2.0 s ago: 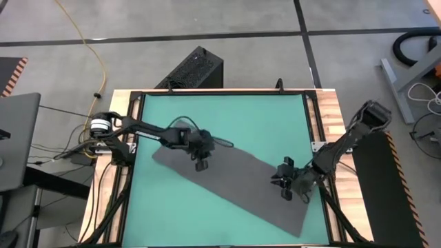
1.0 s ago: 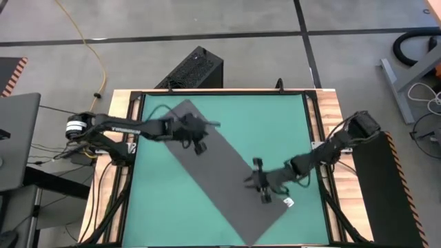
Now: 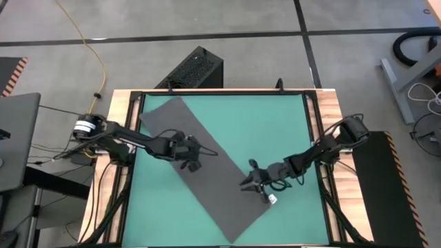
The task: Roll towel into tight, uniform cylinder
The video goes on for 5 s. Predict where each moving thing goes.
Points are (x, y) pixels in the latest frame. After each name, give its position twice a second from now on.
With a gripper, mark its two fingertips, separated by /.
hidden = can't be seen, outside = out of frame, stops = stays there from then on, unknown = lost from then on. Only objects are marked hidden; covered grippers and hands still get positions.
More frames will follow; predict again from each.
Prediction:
robot's left gripper: (197, 150)/(197, 150) (212, 161)/(212, 161) (240, 203)/(240, 203) (257, 226)/(257, 227) (252, 227)/(253, 238) (249, 227)/(250, 238) (259, 226)/(260, 237) (253, 228)/(252, 239) (252, 224)/(251, 233) (253, 227)/(249, 237) (248, 225)/(244, 234)
robot's right gripper: (241, 191)/(239, 186) (253, 198)/(251, 192) (282, 230)/(279, 224) (275, 233)/(272, 227) (267, 216)/(262, 206) (266, 202)/(265, 201) (280, 198)/(280, 198) stops

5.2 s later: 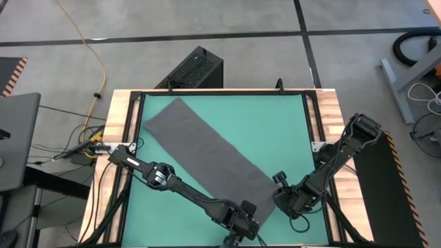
gray towel: (213, 169) (214, 169) (223, 175) (219, 174) (215, 172) (210, 169) (205, 164) (203, 167) stops
robot's left gripper: (248, 226)/(244, 234) (250, 225)/(250, 225) (255, 239)/(255, 239) (248, 240)/(248, 240) (243, 244)/(243, 244) (235, 235)/(235, 235) (221, 226)/(221, 226) (215, 233)/(215, 233) (206, 238)/(206, 239) (211, 234)/(211, 234) (216, 224)/(216, 224)
robot's right gripper: (277, 196)/(277, 196) (282, 200)/(281, 199) (288, 212)/(288, 211) (284, 214)/(284, 214) (272, 205)/(272, 205) (265, 207)/(265, 207) (257, 205)/(257, 204) (248, 206)/(248, 206) (244, 204)/(244, 203) stops

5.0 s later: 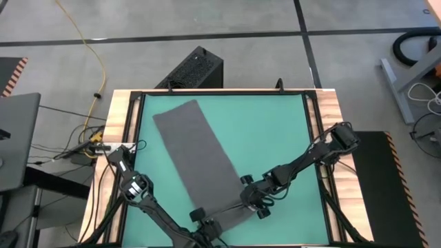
gray towel: (201, 169) (202, 168) (202, 168) (203, 168) (202, 168) (201, 169) (199, 169) (197, 167) (196, 165) (196, 163) (196, 161)
robot's left gripper: (216, 224)/(216, 224) (215, 225)/(215, 225) (215, 227)/(215, 227) (214, 228)/(214, 228) (215, 221)/(215, 222) (214, 229)/(216, 235) (206, 236)/(208, 243) (206, 232)/(208, 242) (210, 224)/(213, 236) (210, 226)/(210, 226) (202, 225)/(202, 225)
robot's right gripper: (246, 204)/(245, 201) (266, 208)/(260, 199) (261, 215)/(256, 207) (254, 213)/(250, 205) (251, 209)/(251, 209) (249, 208)/(249, 208) (245, 201)/(245, 201) (244, 198)/(244, 197) (243, 197)/(243, 196) (243, 197)/(243, 197) (247, 198)/(247, 198)

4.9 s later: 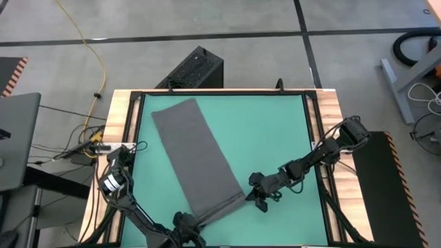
robot's left gripper: (201, 224)/(201, 224) (198, 219)/(198, 219) (199, 219)/(199, 219) (200, 221)/(200, 221) (200, 222)/(200, 222) (201, 222)/(202, 223) (199, 225)/(202, 226) (191, 230)/(193, 232) (219, 226)/(219, 230) (228, 218)/(229, 225) (224, 225)/(224, 230)
robot's right gripper: (246, 198)/(246, 198) (246, 198)/(246, 195) (257, 213)/(253, 203) (247, 219)/(242, 211) (241, 210)/(237, 202) (240, 201)/(236, 193) (239, 196)/(239, 195) stops

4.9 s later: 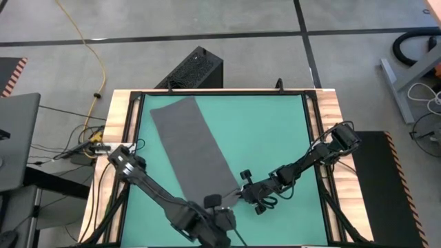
robot's left gripper: (228, 224)/(229, 229) (213, 224)/(215, 231) (205, 224)/(207, 231) (203, 217)/(206, 224) (200, 214)/(202, 221) (198, 216)/(198, 217) (204, 224)/(204, 224) (200, 225)/(200, 225) (202, 223)/(202, 223) stops
robot's right gripper: (239, 194)/(239, 193) (239, 194)/(239, 193) (239, 194)/(238, 193) (239, 194)/(238, 193) (239, 194)/(239, 193) (240, 196)/(240, 195) (244, 196)/(244, 195) (240, 194)/(240, 192) (249, 190)/(247, 182) (246, 211)/(242, 202) (238, 204)/(235, 196)

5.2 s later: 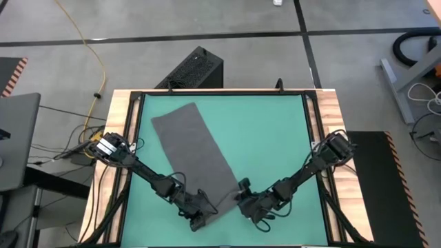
gray towel: (196, 163) (196, 159) (195, 160) (196, 160) (196, 160) (196, 160) (196, 159) (200, 164) (203, 168) (205, 170) (207, 172)
robot's left gripper: (203, 221)/(203, 222) (197, 213)/(199, 217) (202, 212)/(202, 216) (209, 213)/(210, 218) (209, 211)/(210, 216) (205, 210)/(208, 218) (201, 212)/(202, 213) (212, 227)/(212, 227) (218, 221)/(218, 221) (216, 226)/(216, 226) (220, 230)/(220, 230)
robot's right gripper: (236, 200)/(235, 196) (240, 202)/(239, 201) (240, 202)/(239, 201) (238, 199)/(238, 198) (238, 199)/(238, 198) (238, 199)/(238, 198) (240, 199)/(240, 198) (246, 203)/(245, 202) (254, 195)/(254, 193) (261, 193)/(257, 185) (262, 217)/(258, 209)

